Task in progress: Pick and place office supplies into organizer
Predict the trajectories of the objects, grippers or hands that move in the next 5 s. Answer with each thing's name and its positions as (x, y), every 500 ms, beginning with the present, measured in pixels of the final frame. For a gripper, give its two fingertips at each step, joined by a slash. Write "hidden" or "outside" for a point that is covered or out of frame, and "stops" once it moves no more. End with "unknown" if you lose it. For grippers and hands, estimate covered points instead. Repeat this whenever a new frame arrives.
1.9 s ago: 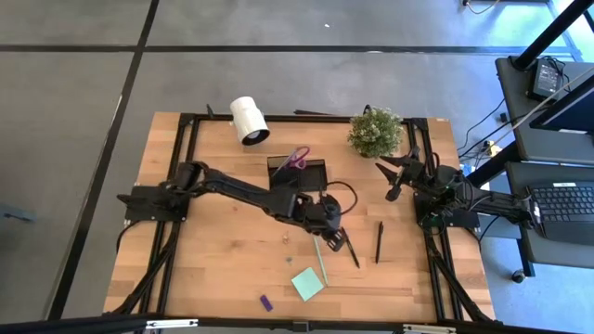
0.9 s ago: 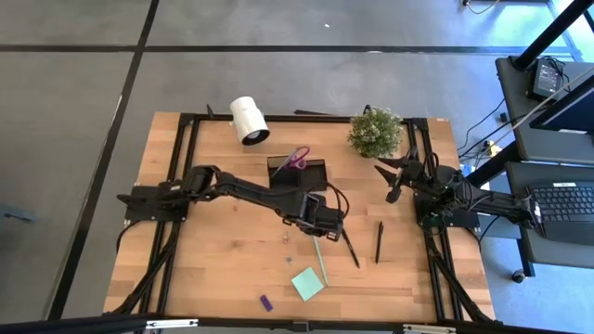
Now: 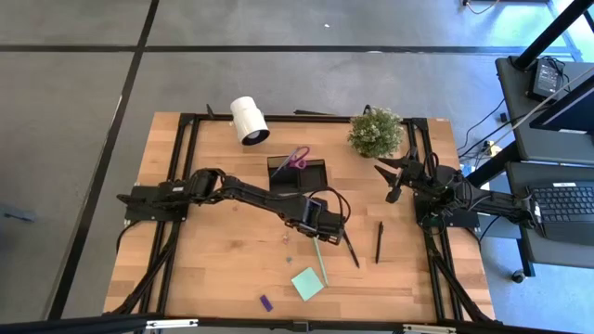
mint green pen: (320, 260) (320, 260) (320, 260) (320, 260) (320, 260) (320, 260) (320, 260) (320, 260) (320, 260) (312, 261) (299, 263)
robot's left gripper: (315, 229)/(324, 232) (315, 231)/(323, 234) (309, 230)/(318, 232) (311, 230)/(319, 232) (310, 234)/(318, 236) (311, 234)/(320, 235) (312, 234)/(320, 235) (309, 234)/(317, 235) (305, 235)/(312, 235) (303, 238)/(306, 238) (304, 238)/(307, 239)

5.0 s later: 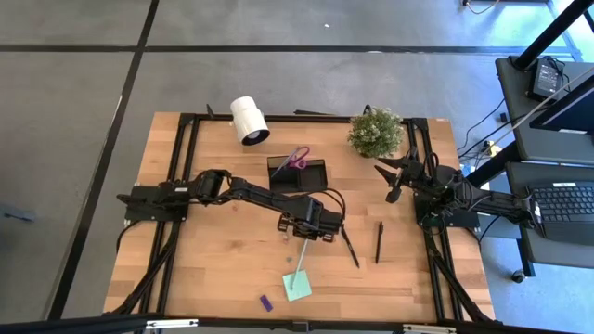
mint green pen: (299, 263) (299, 263) (299, 263) (298, 263) (297, 263) (298, 262) (299, 262) (304, 244) (294, 180) (293, 158) (290, 156)
robot's left gripper: (304, 238)/(307, 239) (304, 239)/(308, 241) (303, 243)/(307, 245) (304, 242)/(306, 243) (306, 240)/(306, 240) (311, 238)/(312, 239) (311, 238)/(312, 239) (319, 220)/(320, 220) (310, 159)/(310, 160) (306, 132)/(306, 132) (311, 133)/(311, 133)

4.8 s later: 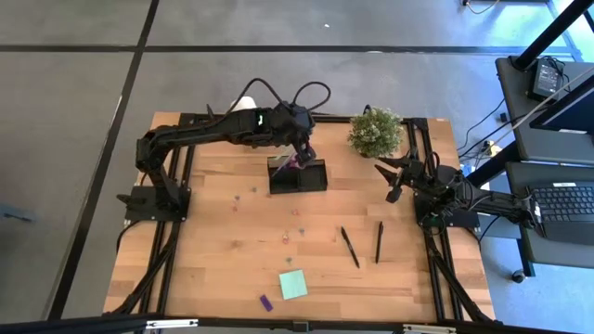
mint green pen: (291, 154) (289, 158) (285, 162) (282, 166) (283, 165) stops
robot's left gripper: (309, 132)/(309, 132) (309, 139)/(309, 140) (306, 146)/(306, 146) (299, 150)/(299, 151) (298, 151)/(299, 152) (297, 151)/(299, 155) (295, 140)/(297, 145) (277, 144)/(280, 149) (273, 145)/(275, 150) stops
robot's right gripper: (375, 165)/(378, 159) (375, 165)/(378, 159) (375, 165)/(378, 159) (375, 165)/(378, 159) (375, 165)/(378, 159) (375, 165)/(378, 159) (377, 163)/(380, 157) (376, 163)/(379, 157) (360, 190)/(363, 186) (345, 217)/(348, 213) (338, 221)/(342, 216)

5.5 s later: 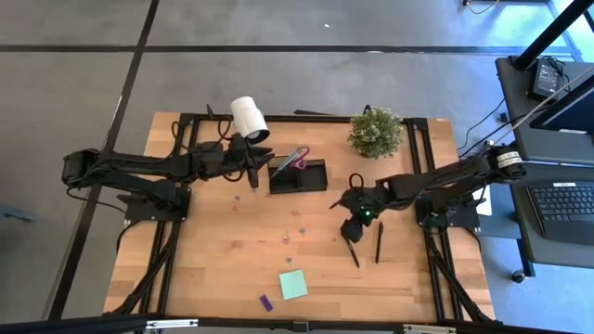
black pen: (350, 247) (350, 247) (350, 247) (350, 247) (350, 247) (350, 247) (355, 245) (350, 240) (342, 199) (306, 153) (281, 151)
robot's left gripper: (273, 150)/(275, 154) (273, 153)/(275, 157) (272, 159)/(274, 163) (272, 160)/(274, 163) (271, 160)/(273, 164) (272, 162)/(274, 166) (273, 165)/(274, 169) (272, 165)/(274, 169) (273, 164)/(275, 167) (274, 145)/(275, 149) (275, 148)/(277, 160)
robot's right gripper: (341, 236)/(346, 228) (342, 231)/(349, 223) (342, 235)/(349, 227) (337, 239)/(345, 232) (338, 239)/(346, 232) (342, 236)/(347, 232) (344, 234)/(345, 232) (333, 236)/(334, 234) (315, 197)/(315, 196) (305, 148)/(305, 146) (281, 146)/(281, 144)

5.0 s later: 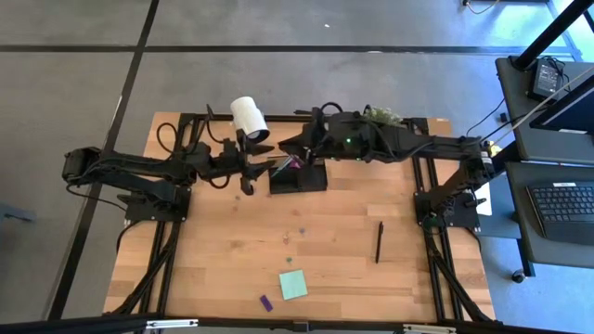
black pen: (281, 151) (277, 150) (271, 150) (269, 149) (269, 149) (270, 149) (272, 150) (275, 153) (275, 150) (280, 151) (284, 159)
robot's left gripper: (275, 148)/(277, 160) (271, 141)/(273, 154) (271, 141)/(272, 153) (270, 138)/(272, 147) (271, 141)/(271, 146) (271, 144)/(271, 145) (271, 144)/(271, 145) (273, 146)/(273, 148) (277, 141)/(277, 143) (283, 139)/(284, 141) (289, 149)/(290, 150)
robot's right gripper: (281, 146)/(281, 144) (276, 144)/(276, 142) (268, 145)/(268, 143) (266, 145)/(266, 143) (266, 145)/(266, 143) (266, 146)/(266, 144) (266, 152)/(268, 142) (285, 150)/(290, 132) (319, 144)/(325, 129) (334, 150)/(341, 136) (334, 151)/(342, 138)

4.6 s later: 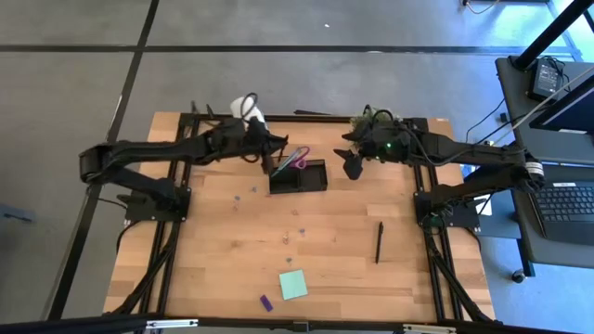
robot's left gripper: (287, 141)/(288, 142) (288, 151)/(289, 153) (289, 156)/(290, 158) (288, 154)/(290, 159) (280, 133)/(282, 139) stops
robot's right gripper: (334, 151)/(342, 137) (334, 151)/(342, 138) (334, 151)/(342, 138) (334, 151)/(342, 138) (336, 162)/(345, 153) (374, 199)/(387, 197) (378, 226)/(390, 226) (377, 226)/(388, 227) (376, 227)/(388, 227) (377, 229)/(384, 229) (378, 228)/(383, 228)

